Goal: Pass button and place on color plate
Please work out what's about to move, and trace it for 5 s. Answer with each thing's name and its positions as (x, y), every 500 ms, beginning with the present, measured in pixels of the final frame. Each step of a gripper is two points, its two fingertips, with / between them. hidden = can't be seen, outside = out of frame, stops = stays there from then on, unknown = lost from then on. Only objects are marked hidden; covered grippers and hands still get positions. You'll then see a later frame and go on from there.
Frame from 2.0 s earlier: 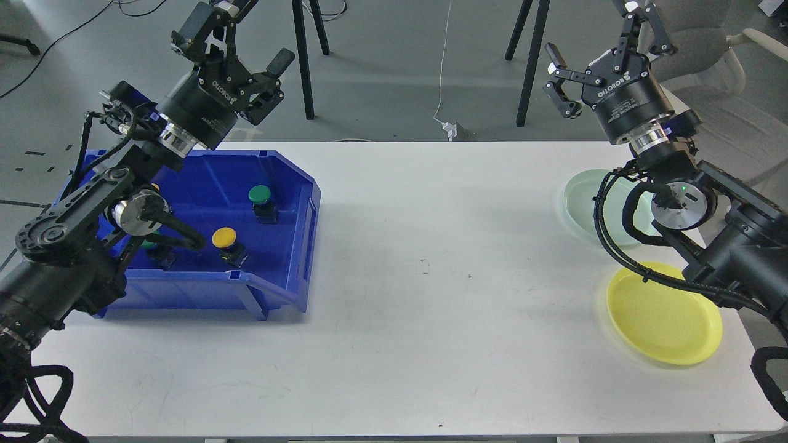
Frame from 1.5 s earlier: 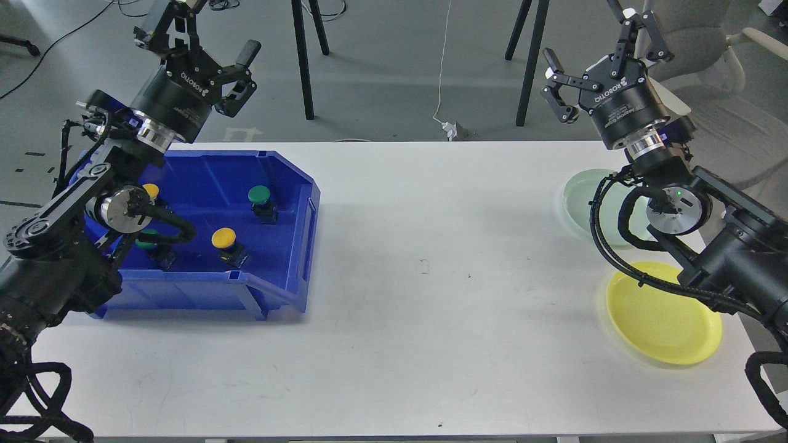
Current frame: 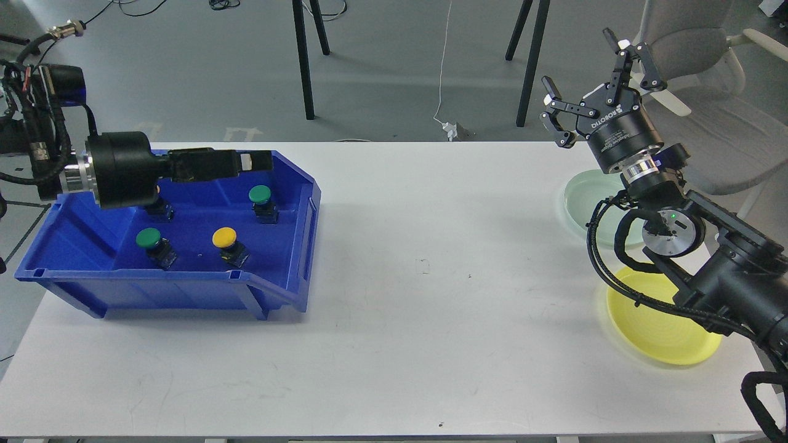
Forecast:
yellow push button: (229, 247) (229, 247) (229, 247) (229, 247) (229, 247) (230, 247) (230, 246) (242, 219) (336, 151) (430, 157) (434, 159)
robot's left gripper: (263, 167)/(238, 171) (242, 209)/(207, 203) (240, 224)/(202, 215) (233, 231)/(195, 222) (240, 241)/(203, 232) (236, 243)/(210, 238) (224, 244)/(222, 243) (218, 217)/(216, 217) (334, 134)/(333, 135) (420, 163)/(419, 165) (417, 162)/(416, 164)
robot's right gripper: (605, 34)/(548, 76) (606, 40)/(549, 81) (613, 44)/(556, 85) (611, 46)/(554, 86) (615, 47)/(557, 87) (616, 49)/(559, 89) (617, 52)/(559, 91) (642, 36)/(579, 74) outside/(600, 31) (528, 86)/(490, 135) (472, 145)/(451, 181)

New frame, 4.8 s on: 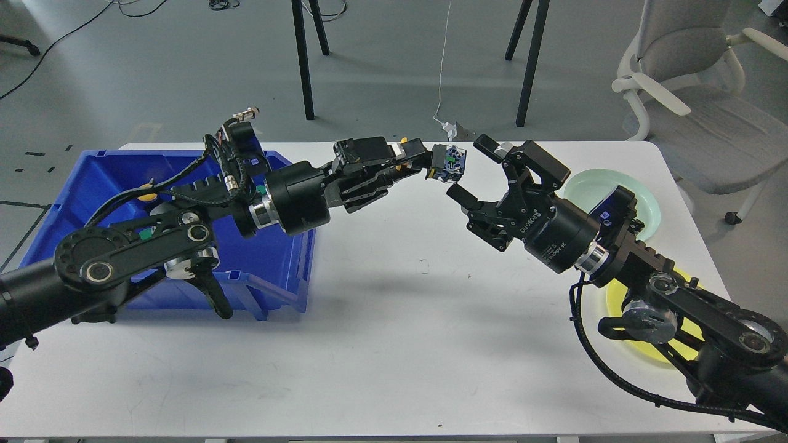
yellow push button: (435, 160) (433, 158) (432, 157) (430, 156) (430, 156) (505, 161) (632, 228) (674, 294) (680, 309) (674, 309) (686, 318)
yellow plate: (664, 313) (664, 313) (664, 313) (664, 313) (664, 313) (664, 313) (664, 313) (664, 313) (664, 313) (679, 312) (691, 319)
robot's left gripper: (419, 162)/(418, 164) (414, 158)/(414, 161) (415, 159)/(414, 161) (414, 156)/(413, 162) (410, 143)/(406, 175) (402, 135)/(400, 170) stops
robot's right gripper: (476, 141)/(452, 183) (463, 140)/(443, 172) (444, 141)/(430, 164) (438, 149)/(435, 154) (439, 148)/(437, 150) (505, 139)/(504, 140) (648, 240)/(647, 240) (693, 304)/(692, 305) (696, 301)/(684, 316) (687, 298)/(668, 320) (685, 291)/(661, 315)

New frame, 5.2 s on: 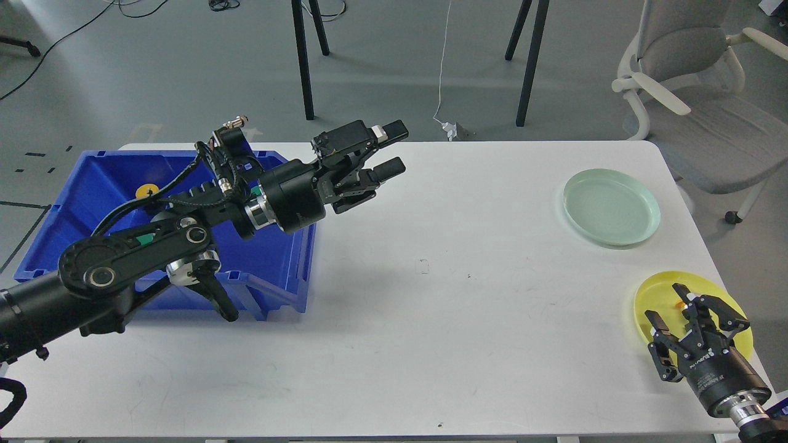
green push button: (155, 249) hidden (155, 249) (155, 249) (156, 249) (157, 249) (160, 249) (163, 247) (169, 225) (225, 144) (410, 131)
robot's left gripper: (402, 137)/(400, 172) (337, 74)/(345, 114) (197, 92)/(199, 128) (164, 187)/(129, 184) (162, 230)/(126, 224) (164, 237)/(133, 233) (167, 244)/(141, 240) (159, 244)/(152, 242) (159, 233)/(154, 232) (185, 126)/(181, 126) (383, 105)/(382, 110)
robot's right gripper: (679, 285)/(651, 310) (652, 160)/(600, 197) (565, 47)/(514, 91) (566, 59)/(515, 101) (568, 73)/(518, 114) (570, 76)/(520, 117) (570, 78)/(520, 118) (577, 81)/(526, 120) (578, 80)/(527, 120) (583, 77)/(531, 118) (636, 62)/(583, 106)

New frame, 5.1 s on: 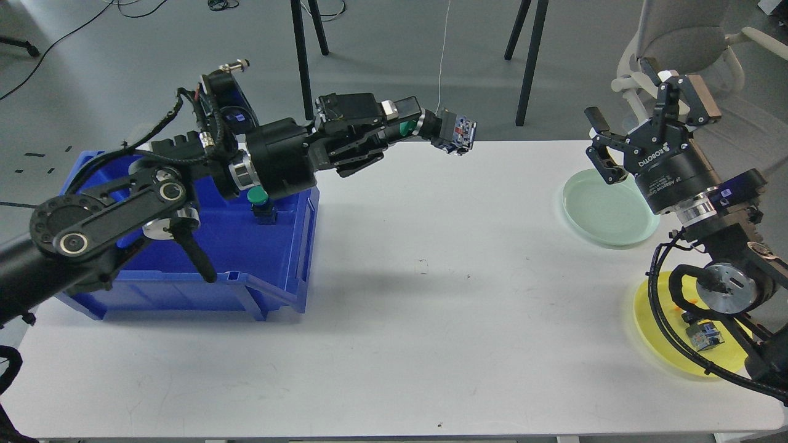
green push button: (442, 129) (462, 139) (455, 128) (452, 128) (452, 126) (452, 126) (452, 122) (457, 126) (494, 122) (612, 145) (652, 180)
robot's left gripper: (416, 121)/(416, 127) (438, 133)/(438, 139) (431, 123)/(431, 130) (428, 123)/(429, 130) (429, 121)/(430, 128) (428, 120)/(428, 128) (427, 118)/(428, 131) (422, 115)/(423, 149) (416, 106)/(420, 145) (410, 101)/(416, 141) (409, 105)/(415, 146)
robot's right gripper: (645, 61)/(592, 107) (543, 112)/(511, 154) (504, 116)/(471, 156) (487, 104)/(457, 142) (477, 108)/(451, 142) (470, 112)/(453, 134) (462, 113)/(456, 121) (465, 118)/(462, 123) (494, 119)/(491, 124) (650, 144)/(648, 147) (666, 183)/(665, 186)

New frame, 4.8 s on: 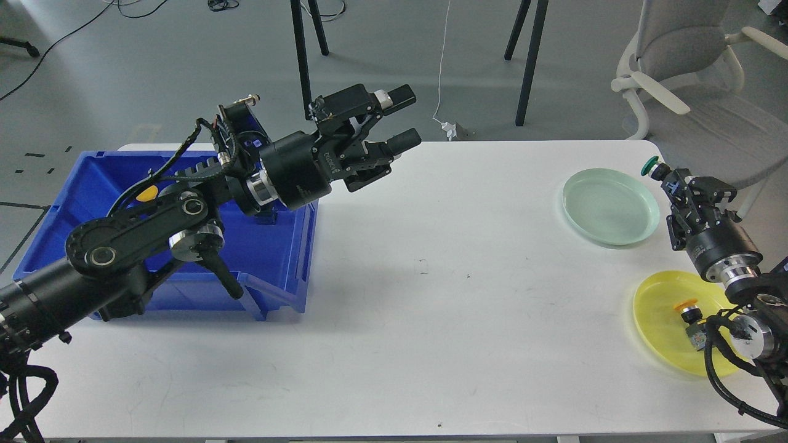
green push button: (666, 178) (638, 182) (630, 191) (627, 196) (624, 202) (624, 199) (626, 197) (628, 195) (618, 198) stops
robot's right gripper: (676, 174)/(674, 177) (648, 181)/(647, 184) (638, 188)/(636, 192) (629, 193)/(626, 205) (632, 195)/(627, 216) (634, 188)/(627, 215) (640, 184)/(629, 220) (646, 181)/(629, 218) (630, 192)/(626, 202) (624, 193)/(617, 214) (639, 185)/(624, 219)

